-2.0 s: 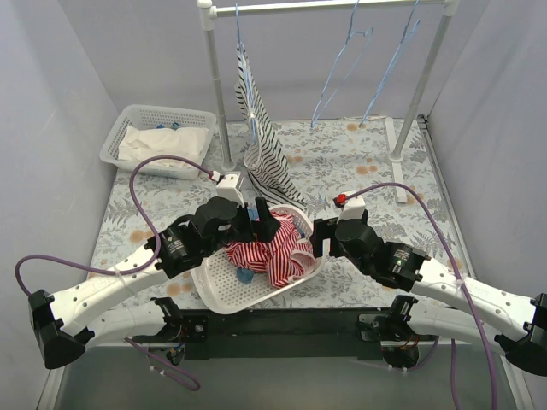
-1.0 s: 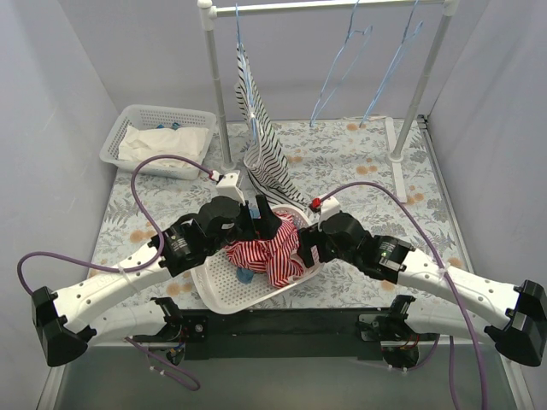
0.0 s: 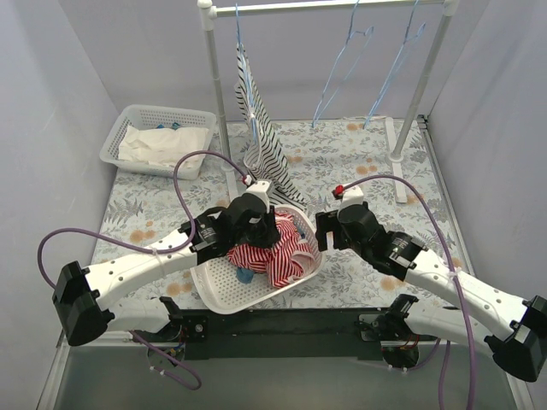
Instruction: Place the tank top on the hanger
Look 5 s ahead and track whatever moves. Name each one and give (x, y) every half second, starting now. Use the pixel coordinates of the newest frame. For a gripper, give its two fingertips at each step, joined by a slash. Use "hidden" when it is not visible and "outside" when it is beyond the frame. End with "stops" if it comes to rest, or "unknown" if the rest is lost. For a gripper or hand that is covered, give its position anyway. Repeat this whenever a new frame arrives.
red and white striped tank top: (273, 249) (270, 237) (254, 220) (228, 184) (198, 161) (240, 163) (279, 229) (278, 259) (274, 265) (273, 265) (278, 259)
white oval perforated basket: (255, 260) (253, 260) (231, 259) (194, 236) (171, 220) (161, 220) stops
teal blue garment: (266, 250) (264, 254) (248, 255) (212, 238) (186, 224) (181, 217) stops
robot's left gripper: (276, 236)/(280, 236) (271, 219)/(273, 219) (247, 183)/(249, 183) (230, 149)/(232, 148) (196, 115)/(198, 114) (214, 89)/(216, 89) (274, 190)/(276, 190) (252, 271)/(254, 271) (249, 289)/(251, 289) (249, 290)/(250, 290) (250, 267)/(264, 265)
robot's right gripper: (317, 233)/(345, 226) (325, 239)/(352, 234) (301, 264)/(323, 252) (257, 273)/(277, 257) (202, 253)/(220, 236) (244, 250)/(264, 232) (309, 244)/(335, 239) (311, 246)/(335, 245) (295, 238)/(314, 237) (281, 227)/(291, 227) (297, 214)/(297, 214)

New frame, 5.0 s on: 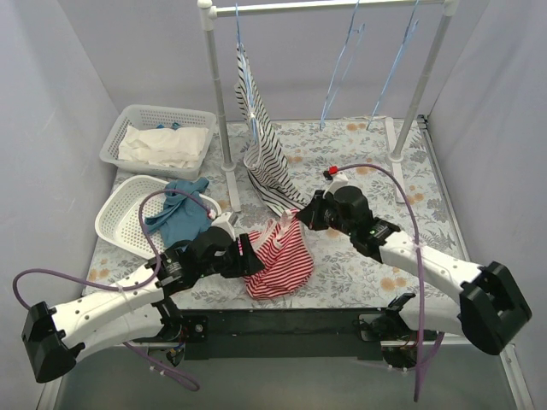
red and white striped tank top: (278, 259) (278, 256) (278, 258) (278, 258) (280, 248) (294, 194) (303, 208) (299, 249) stops
robot's left gripper: (250, 267)/(264, 265) (264, 225)/(275, 225) (263, 224)/(272, 224) (269, 223)/(276, 223) (270, 222)/(272, 222) (242, 122)/(244, 122) (264, 162)/(265, 162) (260, 255)/(265, 256) (270, 185)/(281, 193) (315, 94)/(332, 99) (322, 90)/(337, 95)
robot's right gripper: (297, 214)/(297, 214) (304, 214)/(304, 214) (309, 225)/(309, 225) (312, 227)/(312, 227) (320, 224)/(320, 224) (371, 152)/(371, 152) (369, 157)/(369, 157) (341, 257)/(342, 257) (335, 250)/(351, 251) (331, 249)/(348, 249) (328, 252)/(345, 251)

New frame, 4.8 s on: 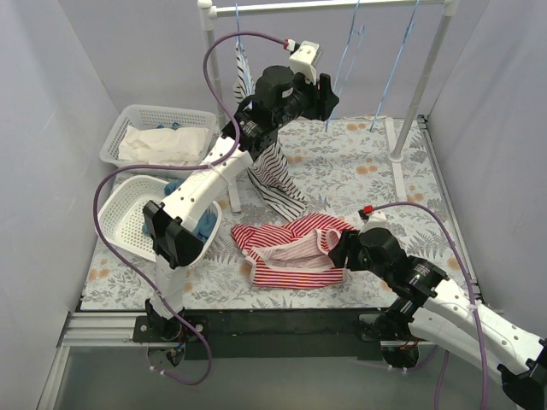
light blue wire hanger: (346, 65) (346, 65) (344, 63) (346, 59) (339, 58) (314, 102) (281, 176) (266, 216) (265, 226) (270, 237) (279, 235)
robot's left gripper: (321, 93)/(337, 99) (325, 89)/(336, 92) (331, 91)/(336, 93) (332, 85)/(334, 86) (317, 84)/(319, 85) (284, 132)/(286, 133) (242, 211)/(244, 212) (230, 240)/(232, 242) (231, 240)/(233, 241) (236, 250)/(238, 252) (249, 246)/(250, 248)
robot's right gripper: (329, 253)/(346, 252) (327, 252)/(344, 251) (327, 251)/(343, 250) (327, 250)/(343, 249) (328, 249)/(345, 248) (331, 248)/(348, 247) (329, 253)/(341, 249) (324, 255)/(335, 249) (331, 251)/(332, 250) (338, 240)/(338, 240) (337, 231)/(337, 231)

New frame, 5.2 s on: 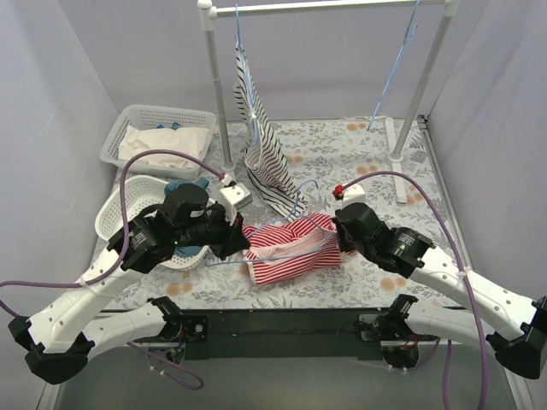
light blue wire hanger: (282, 234) (280, 233) (286, 235) (300, 237) (313, 237) (316, 238) (318, 242) stops
robot's left gripper: (250, 243)/(251, 245) (241, 242)/(243, 244) (251, 243)/(252, 244) (273, 243)/(274, 244) (292, 247)/(293, 248) (298, 250)/(299, 251) (297, 248)/(301, 254) (264, 231)/(275, 231) (252, 254)/(262, 253) (254, 251)/(264, 250) (261, 252)/(263, 252)
robot's right gripper: (339, 232)/(339, 232) (344, 231)/(344, 231) (347, 231)/(347, 231) (346, 224)/(346, 224) (344, 226)/(350, 224) (333, 213)/(347, 211) (333, 211)/(333, 211) (335, 213)/(335, 213) stops

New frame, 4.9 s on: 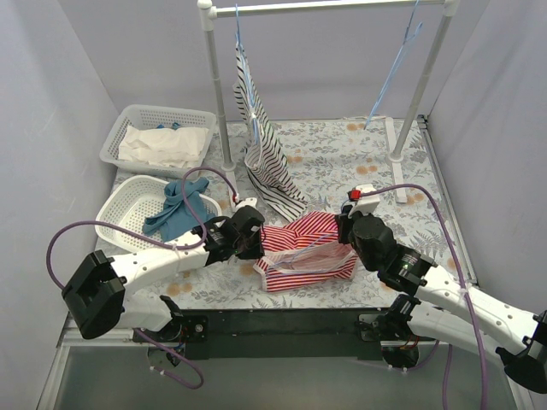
red and white striped tank top: (303, 251) (303, 250) (303, 250) (302, 247) (299, 246) (298, 244) (298, 244) (299, 244) (303, 245) (308, 245) (309, 232)
light blue wire hanger: (318, 244) (319, 240) (319, 238) (319, 237) (313, 234) (310, 229) (310, 228) (310, 228) (310, 228) (311, 228) (311, 202)
robot's left gripper: (261, 252)/(263, 252) (261, 253)/(263, 253) (262, 257)/(263, 257) (271, 246)/(272, 247) (279, 231)/(281, 231) (267, 210)/(283, 215) (271, 231)/(282, 243) (275, 245)/(283, 255) (282, 255)/(283, 256) (283, 252)/(285, 253) (274, 237)/(276, 238)
robot's right gripper: (338, 214)/(338, 214) (345, 213)/(345, 213) (346, 210)/(346, 210) (345, 210)/(345, 210) (327, 201)/(327, 201) (320, 189)/(320, 189) (318, 190)/(318, 190) (318, 191)/(318, 191) (318, 191)/(318, 191) (313, 197)/(336, 188) (348, 210)/(373, 208)

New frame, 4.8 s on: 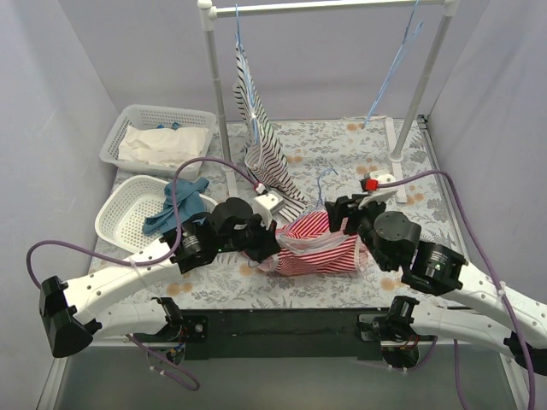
red and white striped tank top: (310, 244) (308, 215) (316, 176) (322, 145) (322, 131) (316, 130) (313, 131) stops
light blue wire hanger: (311, 225) (311, 172) (320, 117) (328, 79) (327, 62) (320, 64) (317, 66) stops
black and white striped tank top: (266, 145) (266, 145) (260, 141) (256, 136) stops
robot's left gripper: (279, 247)/(281, 249) (277, 212)/(279, 213) (302, 155)/(305, 155) (309, 117)/(312, 117) (311, 100)/(314, 100) (304, 93)/(307, 93) (307, 105)/(312, 105) (297, 107)/(333, 115) (281, 184)/(313, 196) (260, 240)/(290, 244) (259, 238)/(288, 241)
robot's right gripper: (327, 201)/(352, 194) (345, 221)/(369, 220) (324, 240)/(347, 237) (321, 243)/(343, 240) (318, 246)/(340, 242) (318, 246)/(340, 242) (318, 246)/(339, 242) (318, 244)/(341, 240) (319, 237)/(349, 233) (316, 242)/(344, 239) (312, 241)/(338, 238)

